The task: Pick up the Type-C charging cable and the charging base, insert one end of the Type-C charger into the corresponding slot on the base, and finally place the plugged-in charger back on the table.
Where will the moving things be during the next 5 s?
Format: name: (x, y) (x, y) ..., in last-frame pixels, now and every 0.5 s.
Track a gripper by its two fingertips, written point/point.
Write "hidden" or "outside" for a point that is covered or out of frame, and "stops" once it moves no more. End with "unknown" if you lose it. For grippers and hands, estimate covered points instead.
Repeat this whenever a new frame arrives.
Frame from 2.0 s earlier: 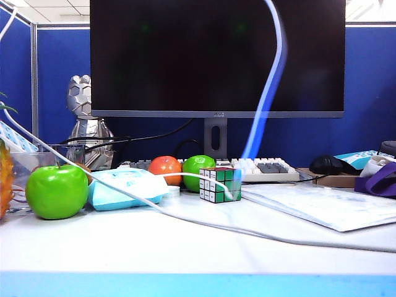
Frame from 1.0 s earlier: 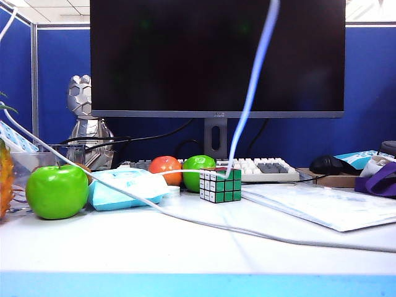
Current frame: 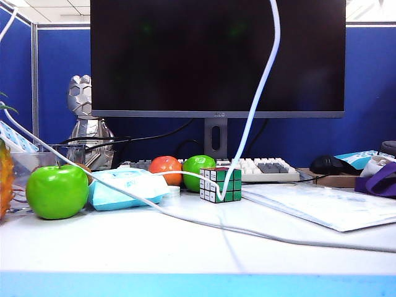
white Type-C cable: (244, 138) (252, 139) (251, 139) (253, 139) (256, 139) (256, 139) (250, 139) (251, 139) (260, 151) (279, 181) (233, 196)
robot's left gripper: outside outside outside outside outside outside outside outside outside outside (218, 94)/(233, 86)

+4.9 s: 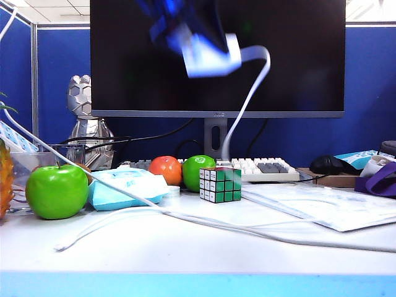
white charging base: (212, 56) (212, 131) (225, 179) (237, 203) stops
white Type-C cable: (235, 193) (228, 204) (224, 213) (223, 218) stops
robot's left gripper: (215, 68)/(229, 58) (219, 147)/(233, 144) (230, 176)/(245, 174) (234, 173)/(259, 170) (235, 59)/(235, 59) outside stops

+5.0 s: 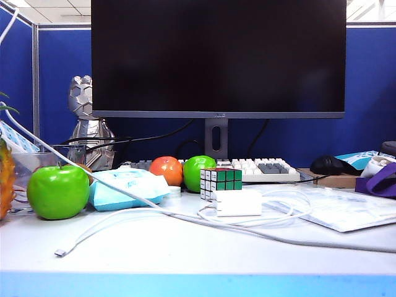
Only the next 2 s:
robot's left gripper: outside (5, 62)/(6, 61) outside outside outside

